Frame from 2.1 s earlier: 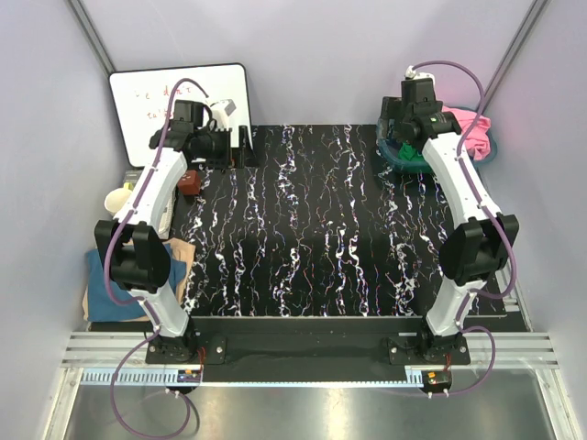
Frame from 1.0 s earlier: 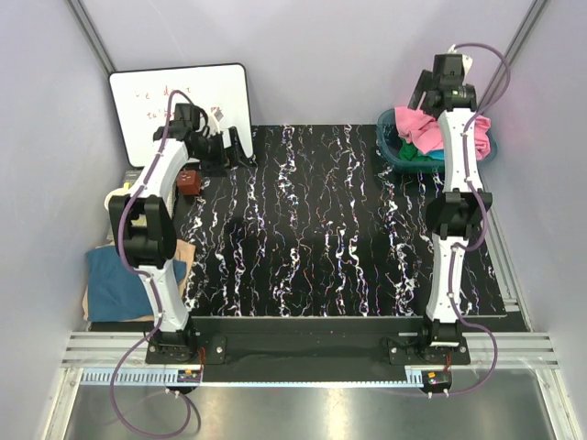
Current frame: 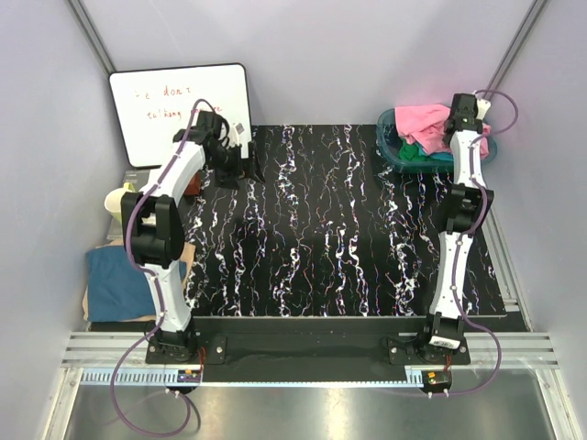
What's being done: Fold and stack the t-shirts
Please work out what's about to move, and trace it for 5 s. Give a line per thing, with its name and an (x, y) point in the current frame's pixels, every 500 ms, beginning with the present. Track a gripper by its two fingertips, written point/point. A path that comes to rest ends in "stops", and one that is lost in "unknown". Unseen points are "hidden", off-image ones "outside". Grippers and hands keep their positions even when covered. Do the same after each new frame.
pink t-shirt: (442, 130) (427, 112) (411, 92) (334, 149) (317, 233) (317, 232) (318, 227) (307, 216) (306, 216) (305, 216) (312, 221)
robot's left gripper: (241, 188)/(265, 182) (244, 190)/(269, 186) (246, 187)/(271, 184) (244, 187)/(269, 183) (274, 207)/(299, 210) (312, 232)/(321, 235) (298, 212)/(298, 212) (254, 186)/(268, 187) (271, 205)/(298, 212) (299, 241)/(322, 256) (302, 212)/(302, 212)
robot's right gripper: (455, 146)/(458, 148) (456, 127)/(456, 127) (449, 61)/(449, 61) (347, 149)/(347, 149) (343, 215)/(370, 220) (348, 199)/(377, 202) (350, 206)/(379, 209) (347, 223)/(374, 226) (345, 221)/(372, 224) (370, 198)/(396, 208) (371, 203)/(395, 215)

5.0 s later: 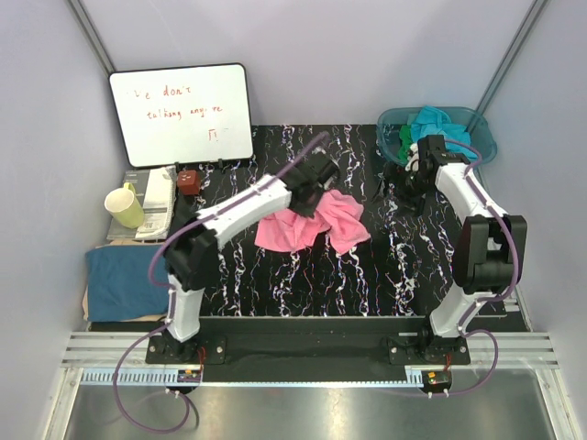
pink t-shirt: (313, 221) (297, 195) (336, 228) (260, 249) (261, 250) (261, 250) (261, 250) (261, 250) (275, 245) (296, 238) (302, 237)
robot's left gripper: (302, 212)/(302, 212) (306, 147)/(306, 147) (285, 130)/(285, 130) (194, 225)/(228, 218) (220, 212)/(253, 210) (230, 257)/(258, 259) (248, 267)/(248, 267) (237, 253)/(237, 253) (217, 242)/(217, 242) (212, 244)/(212, 244) (250, 291)/(250, 291)
robot's right gripper: (371, 203)/(395, 215) (367, 210)/(389, 222) (371, 211)/(395, 223) (372, 216)/(395, 227) (349, 222)/(373, 229) (315, 241)/(334, 244) (302, 264)/(317, 265) (310, 270)/(310, 270) (331, 249)/(331, 249) (379, 223)/(379, 223) (378, 226)/(378, 226)

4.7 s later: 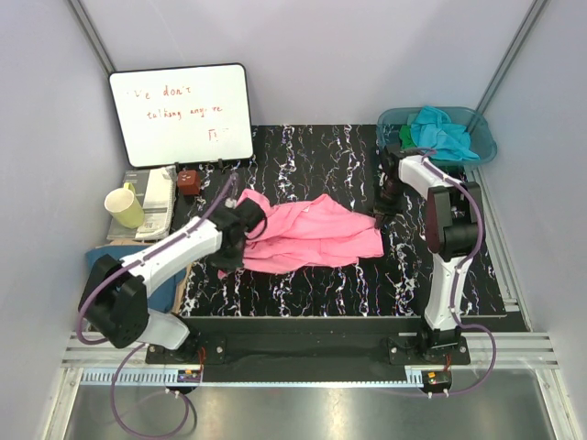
pink t-shirt: (305, 235) (301, 238) (297, 242) (295, 244) (295, 244) (295, 242) (294, 238) (294, 234) (310, 232) (329, 231) (329, 231)
robot's left gripper: (226, 270)/(226, 270) (232, 292)/(263, 303) (268, 238)/(295, 249) (264, 224)/(281, 231) (266, 224)/(284, 232) (273, 237)/(287, 244) (264, 234)/(264, 234) (239, 183)/(239, 183) (238, 175)/(266, 182) (281, 213)/(296, 218) (350, 232)/(350, 232)
robot's right gripper: (378, 227)/(378, 227) (378, 226)/(378, 226) (377, 227)/(377, 227) (376, 229)/(376, 229) (375, 230)/(375, 230) (374, 230)/(375, 230) (373, 230)/(373, 230) (383, 227)/(383, 227) (414, 215)/(414, 215) (406, 198)/(430, 205) (375, 201)/(402, 208)

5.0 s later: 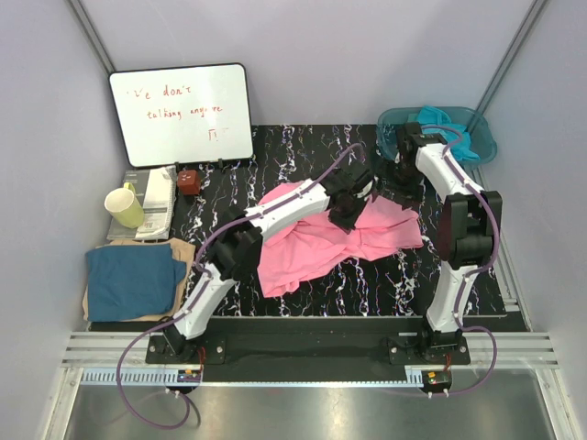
pink t-shirt: (329, 231) (330, 233) (320, 249) (315, 257) (315, 257) (315, 257) (315, 257) (315, 257) (313, 255) (315, 252) (297, 220)
robot's left gripper: (350, 232)/(350, 232) (348, 260)/(348, 260) (313, 292)/(313, 292) (250, 317)/(250, 317) (203, 260)/(235, 254) (217, 265)/(244, 253) (200, 257)/(226, 240) (200, 258)/(225, 242) (209, 273)/(232, 260) (241, 274)/(241, 274) (215, 176)/(215, 176)
robot's right gripper: (375, 201)/(402, 208) (377, 195)/(405, 201) (361, 197)/(385, 204) (322, 179)/(344, 183) (279, 196)/(299, 197) (257, 225)/(275, 220) (246, 238)/(264, 231) (251, 235)/(251, 235) (260, 209)/(260, 209) (294, 156)/(294, 156) (360, 126)/(360, 126)

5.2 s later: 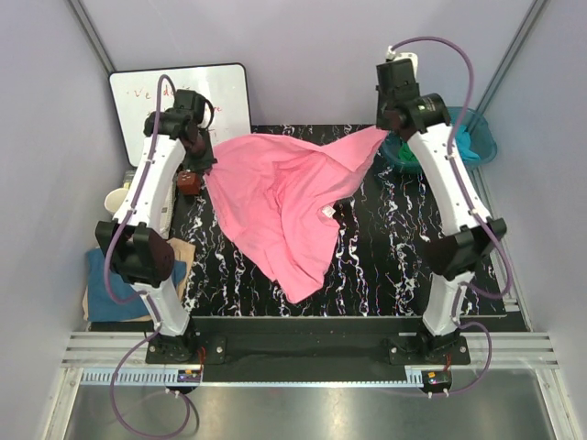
pink t-shirt: (286, 202) (294, 212) (298, 216) (305, 229) (293, 238) (289, 251) (288, 221) (287, 224) stops
robot's left gripper: (207, 172)/(207, 172) (188, 193)/(188, 193) (157, 157)/(157, 157) (115, 176)/(115, 176) (149, 144)/(149, 144) (218, 179)/(218, 179) (207, 151)/(207, 151) (200, 199)/(200, 199) (166, 220)/(186, 217) (163, 200)/(194, 196) (177, 189)/(208, 186)
robot's right gripper: (390, 120)/(390, 120) (434, 156)/(434, 156) (459, 137)/(459, 137) (495, 153)/(495, 153) (483, 118)/(483, 118) (355, 147)/(355, 147) (349, 115)/(349, 115) (362, 170)/(362, 170) (366, 183)/(366, 183) (365, 214)/(365, 214) (351, 180)/(377, 181)

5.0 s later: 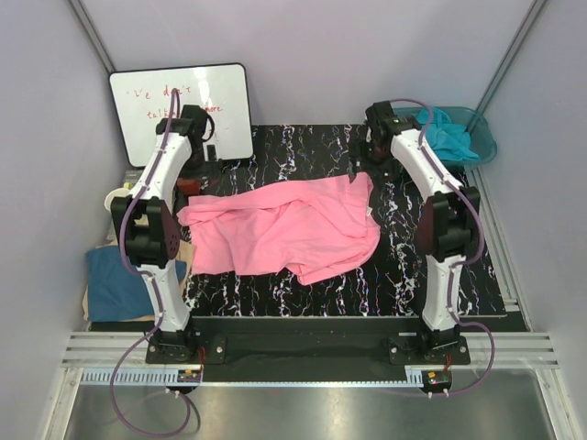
robot's left gripper: (176, 189)/(208, 186) (179, 186)/(210, 183) (186, 194)/(217, 194) (208, 221)/(239, 225) (232, 243)/(232, 243) (235, 255)/(235, 255) stops
robot's right gripper: (352, 182)/(380, 183) (342, 187)/(342, 187) (359, 181)/(359, 181) (363, 180)/(363, 180) (347, 211)/(347, 211) (336, 249)/(336, 249) (328, 278)/(342, 277) (303, 287)/(316, 283) (308, 273)/(319, 269) (321, 265)/(321, 265) (345, 268)/(345, 268)

